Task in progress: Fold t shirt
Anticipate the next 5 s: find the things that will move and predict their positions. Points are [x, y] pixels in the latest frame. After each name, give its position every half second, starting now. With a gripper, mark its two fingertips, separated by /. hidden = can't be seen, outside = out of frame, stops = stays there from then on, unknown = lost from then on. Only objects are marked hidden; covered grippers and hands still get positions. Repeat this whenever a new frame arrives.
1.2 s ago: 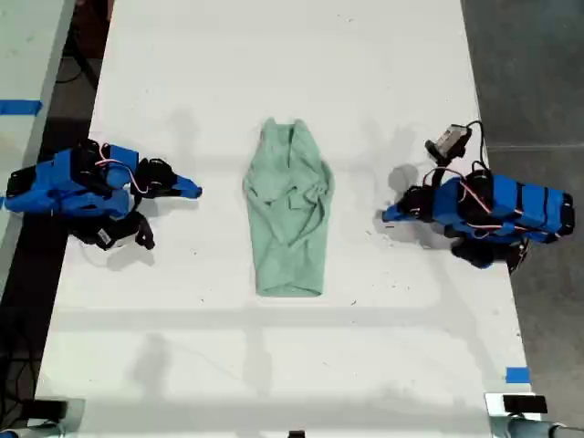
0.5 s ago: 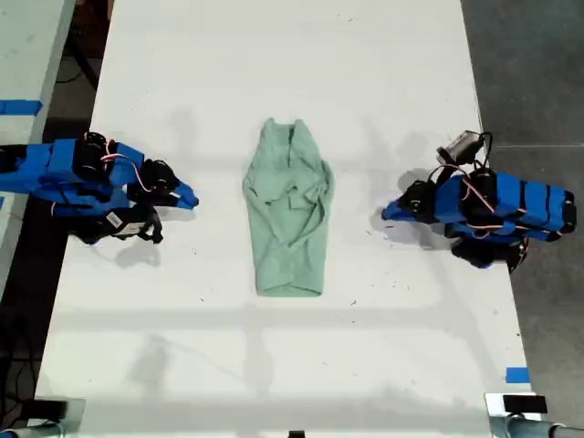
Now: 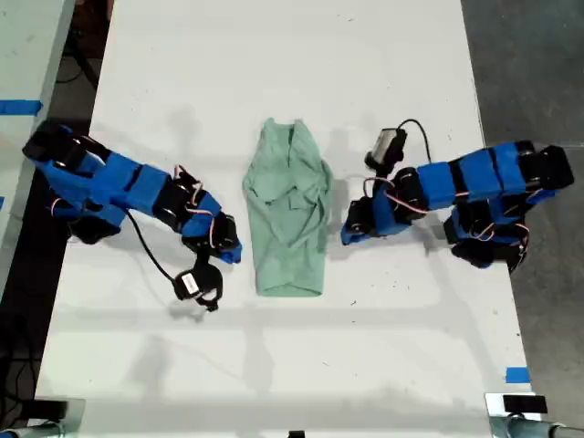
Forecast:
light green t-shirt: [288, 207] [288, 207] [288, 207] [287, 215] [287, 218] [295, 198] [297, 186] stops
robot's left gripper: [237, 260]/[237, 260] [262, 282]/[263, 282] [265, 283]/[266, 283] [266, 283]/[266, 283] [269, 287]/[270, 287] [274, 189]/[274, 189] [262, 142]/[278, 135] [186, 106]/[186, 105] [200, 203]/[200, 203] [199, 209]/[199, 209] [200, 208]/[204, 206]
robot's right gripper: [343, 233]/[344, 234] [317, 265]/[318, 265] [322, 271]/[342, 273] [313, 277]/[316, 278] [303, 277]/[306, 278] [306, 182]/[309, 183] [329, 136]/[350, 151] [388, 150]/[390, 152] [393, 220]/[394, 221] [393, 225]/[399, 225] [393, 225]/[399, 226]

